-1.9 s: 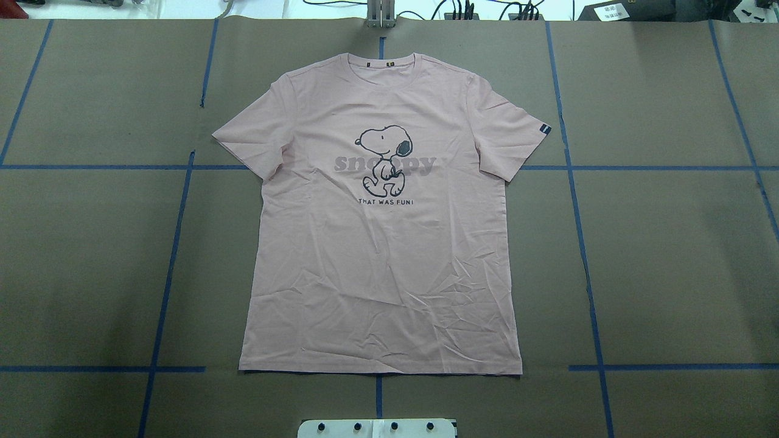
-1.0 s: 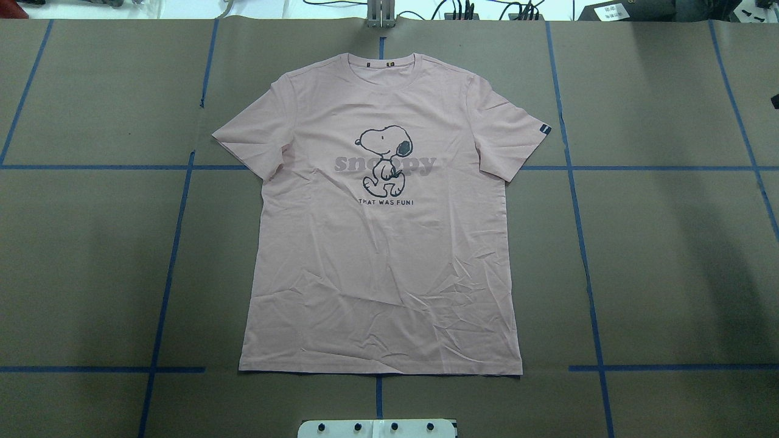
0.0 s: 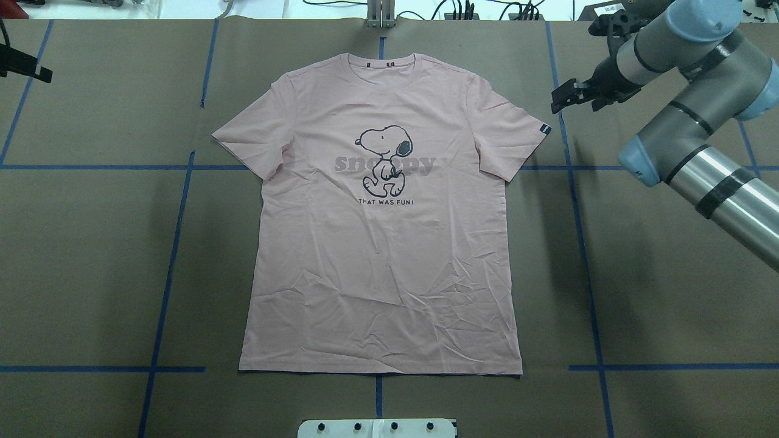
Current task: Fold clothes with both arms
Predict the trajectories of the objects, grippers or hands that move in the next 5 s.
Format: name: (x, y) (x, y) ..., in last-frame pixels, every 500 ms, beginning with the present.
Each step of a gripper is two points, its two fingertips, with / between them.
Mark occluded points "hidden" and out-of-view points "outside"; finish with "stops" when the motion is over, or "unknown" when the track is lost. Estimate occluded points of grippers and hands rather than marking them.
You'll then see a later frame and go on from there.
robot's left gripper: (16, 72)/(57, 77) (34, 69)/(76, 73) (36, 66)/(77, 70) (36, 64)/(78, 68) (36, 63)/(78, 68) (36, 63)/(78, 67) (37, 62)/(79, 66) (40, 60)/(82, 62) (48, 61)/(90, 63) (122, 81)/(164, 78) (193, 121)/(234, 112)
robot's right gripper: (549, 114)/(586, 112) (530, 122)/(566, 119) (528, 128)/(562, 125) (535, 130)/(551, 128) (531, 121)/(532, 121) (490, 116)/(491, 116) (430, 127)/(431, 127) (415, 116)/(415, 116) (413, 113)/(415, 113) (402, 123)/(431, 126) (435, 135)/(480, 141)

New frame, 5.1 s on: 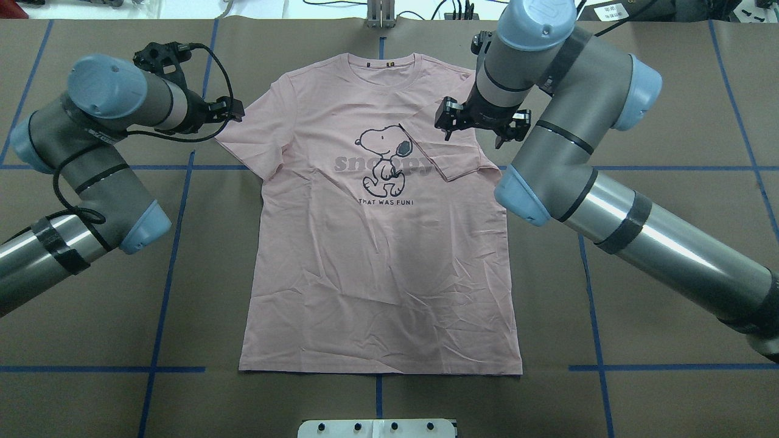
robot's left gripper: (197, 126)/(238, 117) (193, 138)/(233, 129) (202, 136)/(239, 129) (213, 134)/(234, 130) (232, 127)/(232, 127) (282, 107)/(282, 106) (334, 113)/(334, 113) (341, 118)/(352, 113) (333, 143)/(372, 126) (294, 163)/(338, 150) (272, 174)/(320, 163)
robot's right gripper: (448, 138)/(493, 145) (470, 144)/(517, 151) (470, 144)/(516, 151) (471, 145)/(517, 152) (473, 146)/(520, 153) (482, 150)/(528, 158) (492, 157)/(538, 163) (493, 159)/(539, 165) (498, 191)/(545, 198) (489, 265)/(536, 275) (488, 327)/(535, 336)

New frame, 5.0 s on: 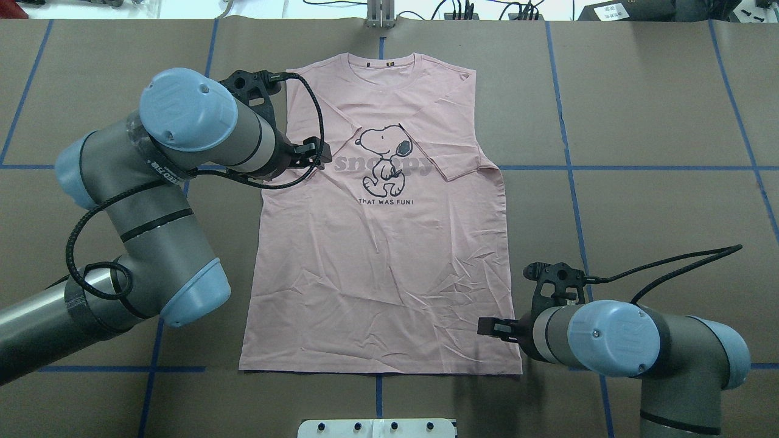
robot's left gripper: (272, 173)/(320, 163) (273, 175)/(321, 165) (276, 174)/(324, 164) (275, 174)/(323, 164) (275, 176)/(323, 166) (268, 249)/(315, 236) (249, 327)/(295, 310) (227, 345)/(274, 329) (226, 358)/(272, 341) (232, 361)/(270, 348) (252, 357)/(255, 356)
robot's right gripper: (488, 326)/(535, 335) (493, 353)/(540, 360) (491, 358)/(536, 365) (503, 364)/(522, 366) (513, 365)/(514, 365) (509, 360)/(510, 360) (508, 353)/(509, 353) (505, 349)/(506, 349) (507, 344)/(508, 344) (512, 340)/(513, 340) (513, 340)/(514, 340)

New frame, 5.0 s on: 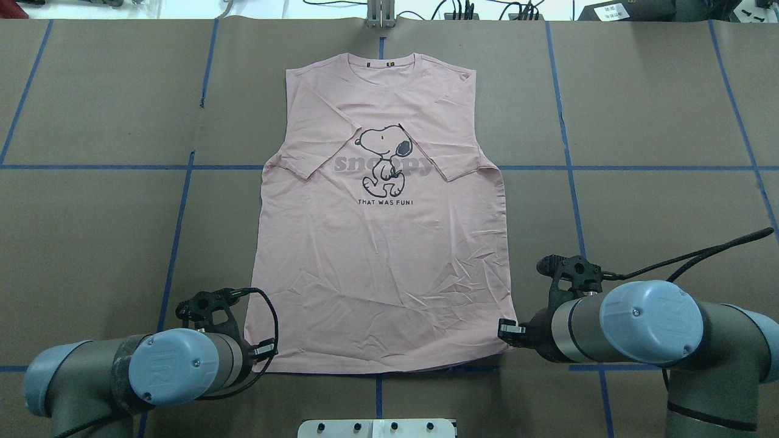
pink Snoopy T-shirt: (382, 224) (380, 230) (376, 262) (377, 298) (375, 270) (372, 231) (371, 216) (370, 205) stops
robot's left gripper: (252, 357)/(255, 355) (253, 362)/(254, 362) (243, 403)/(245, 403) (221, 436)/(223, 435) (237, 370)/(238, 369) (228, 260)/(229, 260) (231, 192)/(232, 192) (235, 153)/(236, 153) (248, 144)/(249, 144) stops
robot's right gripper: (513, 340)/(514, 340) (516, 345)/(517, 345) (526, 392)/(528, 392) outside (521, 339)/(522, 339) (496, 227)/(498, 227) (496, 167)/(497, 167) (485, 131)/(486, 131) (468, 119)/(469, 119) stops

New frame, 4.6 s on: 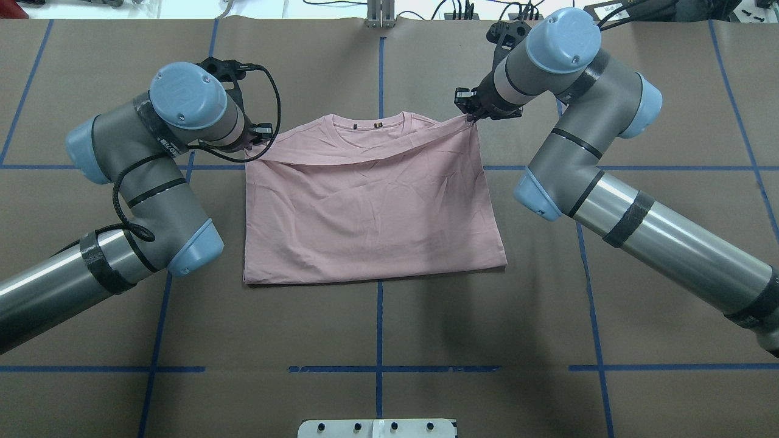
pink Snoopy T-shirt: (371, 202) (371, 202) (371, 203) (371, 203) (371, 203) (371, 203) (371, 203) (371, 203) (370, 203) (392, 217) (439, 264)
robot's left gripper: (247, 144)/(248, 144) (249, 144)/(251, 144) (239, 147)/(263, 143) (230, 147)/(274, 140) (241, 152)/(286, 143) (248, 158)/(292, 147) (252, 162)/(296, 151) (253, 162)/(297, 151) (253, 163)/(297, 151) (258, 168)/(302, 156) (270, 181)/(314, 168)
robot's right gripper: (471, 118)/(472, 118) (469, 118)/(470, 118) (466, 119)/(481, 122) (456, 123)/(496, 131) (464, 181)/(505, 188) (470, 218)/(512, 225) (475, 231)/(516, 238) (478, 243)/(510, 248) (493, 248)/(495, 248) (516, 270)/(516, 270) (565, 357)/(566, 357)

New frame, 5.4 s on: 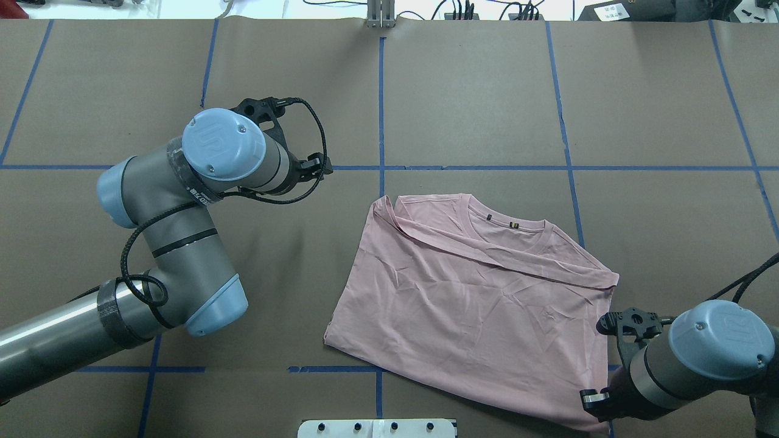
pink Snoopy T-shirt: (481, 308) (481, 308) (481, 309) (481, 309) (481, 309) (481, 309) (481, 309) (481, 309) (472, 300) (454, 282) (433, 264)
robot's left gripper: (275, 188)/(320, 175) (293, 233)/(338, 217) (304, 325)/(348, 303) (312, 347)/(353, 325) (316, 347)/(355, 325) (321, 347)/(360, 324) (325, 345)/(357, 326) (340, 337)/(342, 335) (334, 307)/(335, 306) (314, 244)/(315, 244) (314, 180)/(315, 179)
robot's right gripper: (599, 414)/(601, 414) (563, 385)/(595, 390) (540, 333)/(592, 346) (535, 322)/(586, 335) (535, 318)/(586, 331) (535, 317)/(586, 331) (536, 318)/(586, 331) (535, 315)/(585, 329) (536, 312)/(586, 326) (536, 307)/(586, 322) (527, 297)/(576, 311)

